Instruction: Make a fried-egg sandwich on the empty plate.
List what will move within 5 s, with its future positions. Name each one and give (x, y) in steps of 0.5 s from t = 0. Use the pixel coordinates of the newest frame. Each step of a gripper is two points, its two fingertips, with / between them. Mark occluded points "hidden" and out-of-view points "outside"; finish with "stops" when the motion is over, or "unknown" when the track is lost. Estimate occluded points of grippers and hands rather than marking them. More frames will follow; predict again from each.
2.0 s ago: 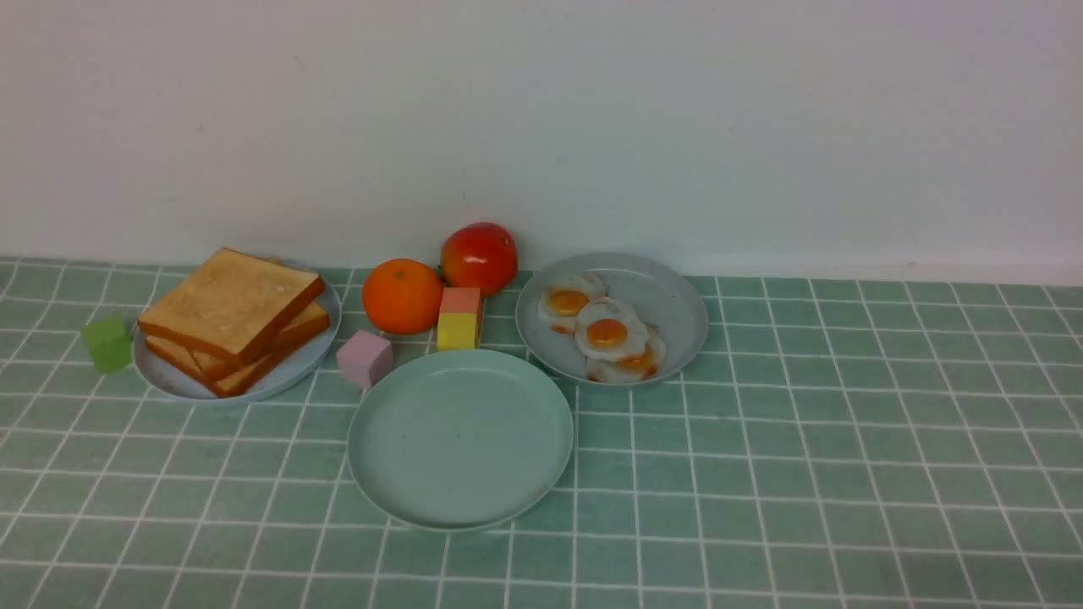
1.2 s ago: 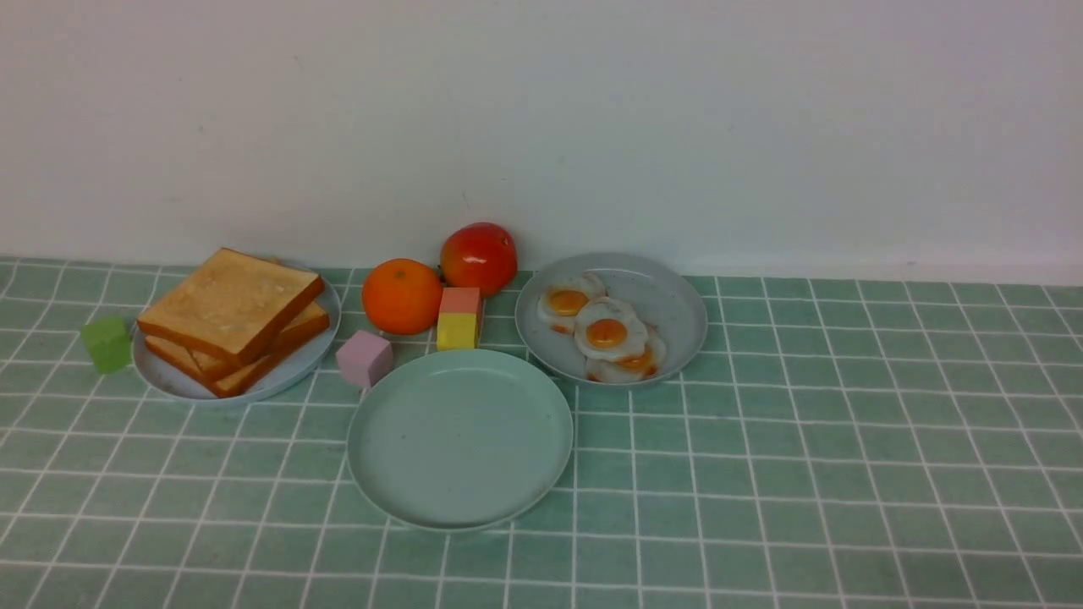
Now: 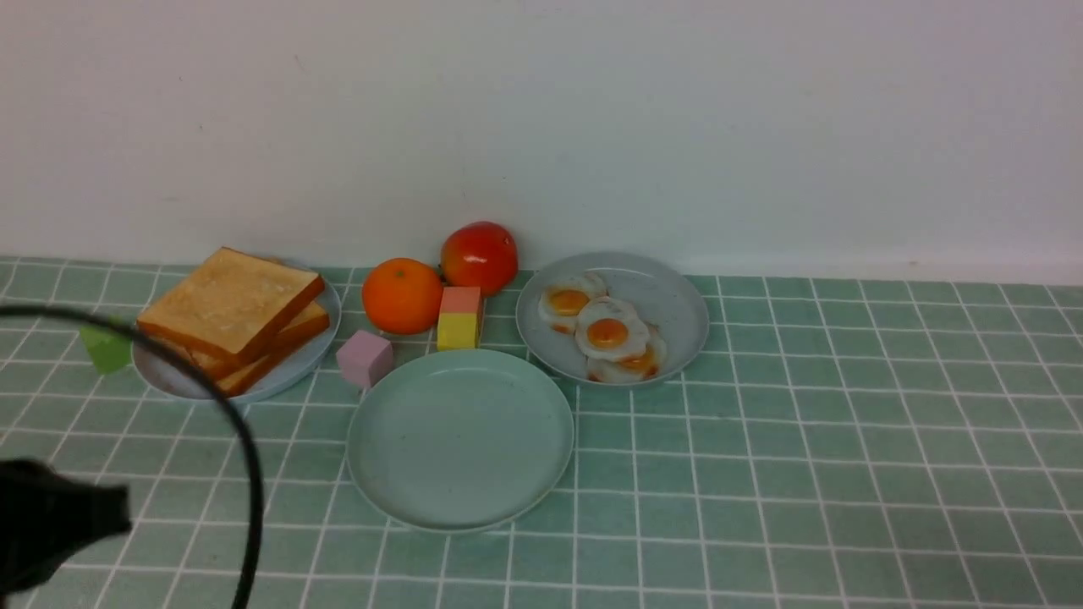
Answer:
toast slice: (230, 304) (230, 304) (230, 304) (230, 304) (325, 252) (460, 425) (465, 440) stops
robot's left gripper: (96, 520)/(96, 520) (212, 351)/(212, 351) (242, 297)/(279, 308) (259, 323)/(272, 328) (335, 278)/(341, 282) (478, 446)/(482, 452) (460, 425)/(500, 467) (333, 335)/(333, 335) (191, 472)/(191, 472) (198, 479)/(198, 479) (197, 482)/(197, 482)
robot's right gripper: outside outside outside outside outside outside (1048, 485)/outside (787, 337)/(818, 338) (664, 300)/(694, 305) (604, 298)/(634, 300) (600, 304)/(631, 302)

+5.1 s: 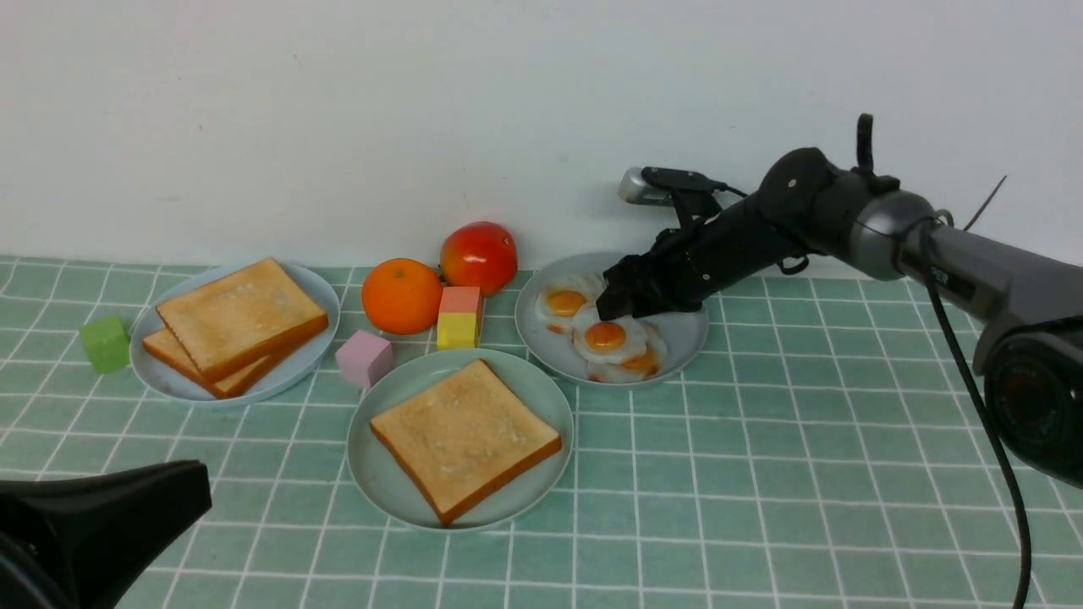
fried egg: (609, 332) (604, 332) (552, 368) (499, 404) (457, 433) stops
robot's left gripper: (197, 483)/(197, 483) (197, 484)/(197, 484) (178, 488)/(180, 489) (176, 486)/(180, 488) (176, 490)/(181, 492) (310, 489)/(310, 489) (254, 331)/(254, 331) (217, 322)/(240, 348) (222, 335)/(239, 355) (218, 319)/(240, 344) (220, 339)/(240, 365)
robot's right gripper: (601, 310)/(629, 308) (610, 299)/(619, 298) (568, 273)/(576, 272) (459, 359)/(469, 358) (459, 392)/(500, 391) (766, 179)/(767, 179) outside outside outside outside outside

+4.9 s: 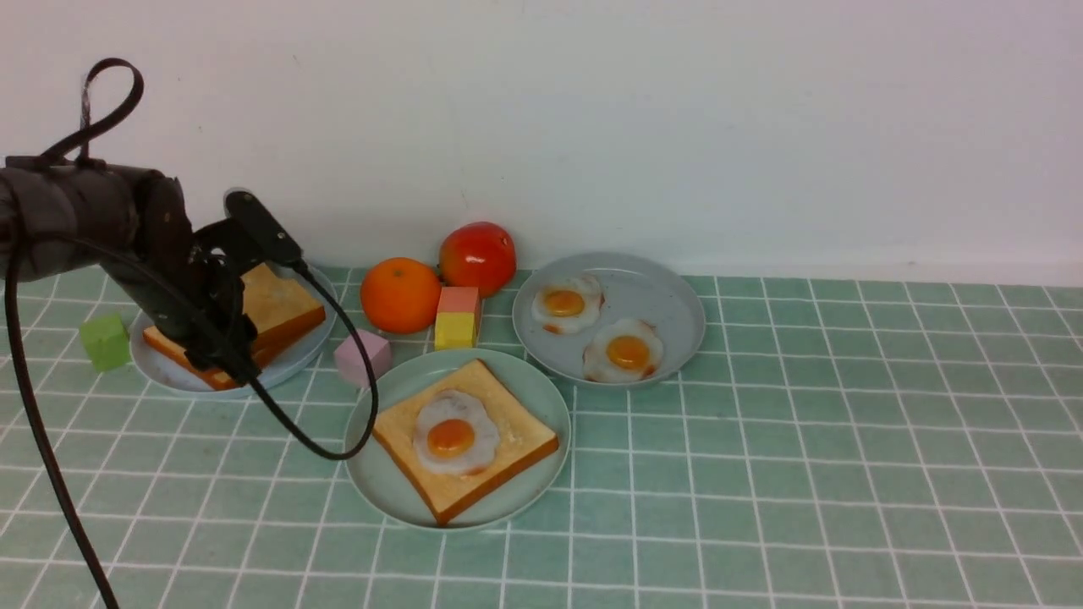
toast slice: (240, 311) (252, 292) (411, 377) (472, 417) (471, 425) stops
robot's left gripper: (220, 337)/(240, 364) (234, 331)/(239, 337) (414, 414)/(419, 421) (458, 464)/(463, 471) (441, 440)/(479, 482) (306, 316)/(306, 316) (121, 558)/(121, 558) outside stops
robot's right gripper: outside outside outside outside outside outside outside (1056, 563)/(1058, 562) outside outside outside

